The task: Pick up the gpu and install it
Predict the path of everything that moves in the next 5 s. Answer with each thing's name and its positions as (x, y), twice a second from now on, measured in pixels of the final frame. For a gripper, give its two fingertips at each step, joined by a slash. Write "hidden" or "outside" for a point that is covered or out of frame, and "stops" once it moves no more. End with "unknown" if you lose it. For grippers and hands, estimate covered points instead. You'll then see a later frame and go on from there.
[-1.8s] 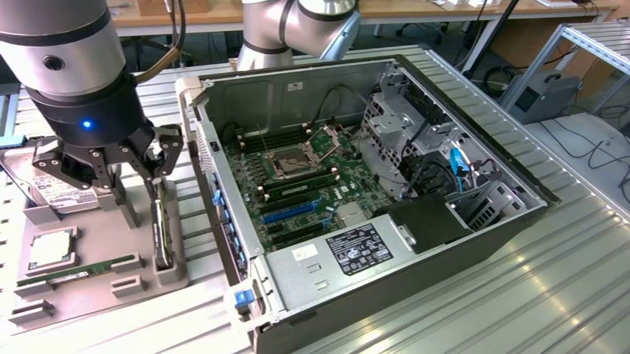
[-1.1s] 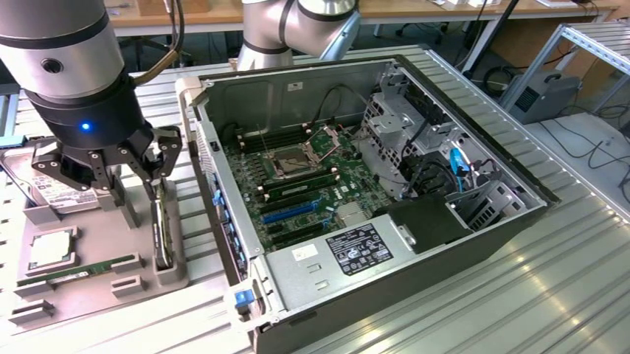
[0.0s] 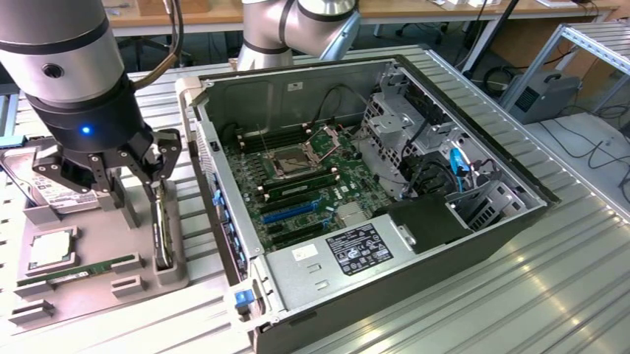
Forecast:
gripper: (152, 197)/(124, 203) (152, 199)/(125, 204) (153, 200)/(125, 206) (153, 202)/(126, 207) (154, 203)/(127, 209) (155, 204)/(127, 210) (155, 205)/(128, 211) (155, 206)/(128, 212) stops

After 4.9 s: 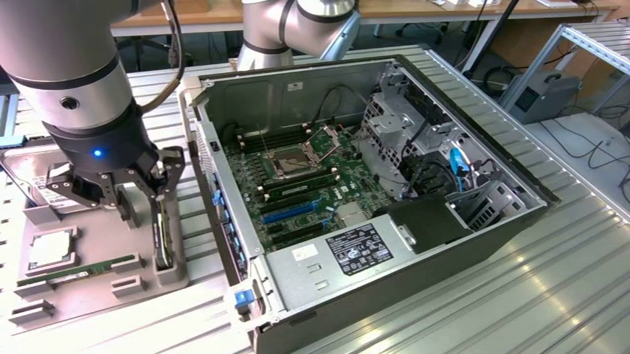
gripper: (157, 210)/(130, 215) (160, 210)/(134, 216) (162, 211)/(136, 217) (163, 213)/(138, 218) (166, 214)/(140, 219) (167, 213)/(142, 219) (168, 212)/(144, 217) stops

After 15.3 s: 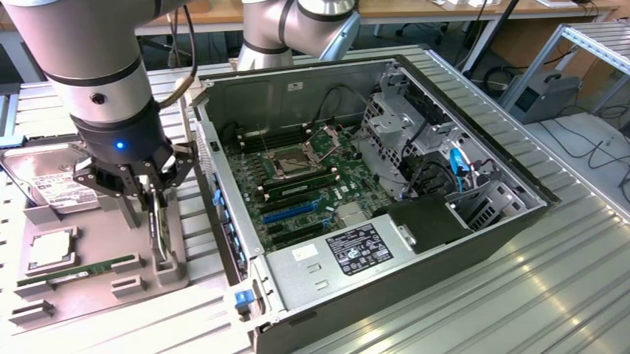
graphics card: (159, 221) (159, 220) (157, 217) (156, 213) (154, 208) (152, 204) (151, 202) stops
gripper: (163, 203)/(150, 205) (162, 202)/(149, 205) (160, 195)/(147, 198) (157, 187)/(144, 190) (156, 183)/(142, 186) (155, 180)/(140, 182) (154, 178)/(140, 181) (154, 177)/(139, 180) stops

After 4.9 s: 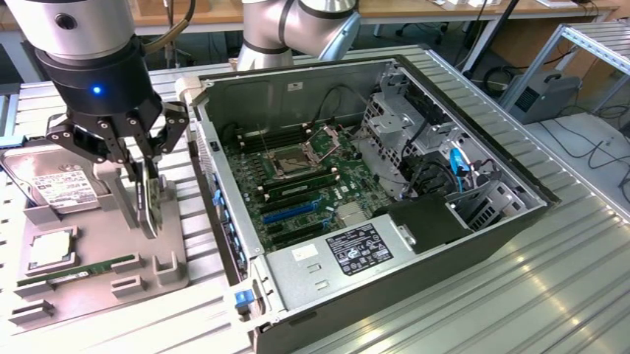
graphics card: (150, 198) (149, 197) (148, 196) (148, 195) (148, 193) (147, 192) (147, 191) (146, 189) stops
gripper: (152, 173)/(138, 176) (152, 172)/(137, 175) (152, 171)/(137, 173) (151, 170)/(136, 172) (151, 169)/(136, 171) (150, 167)/(135, 169) (150, 165)/(135, 168) (149, 163)/(134, 166) (148, 162)/(133, 164) stops

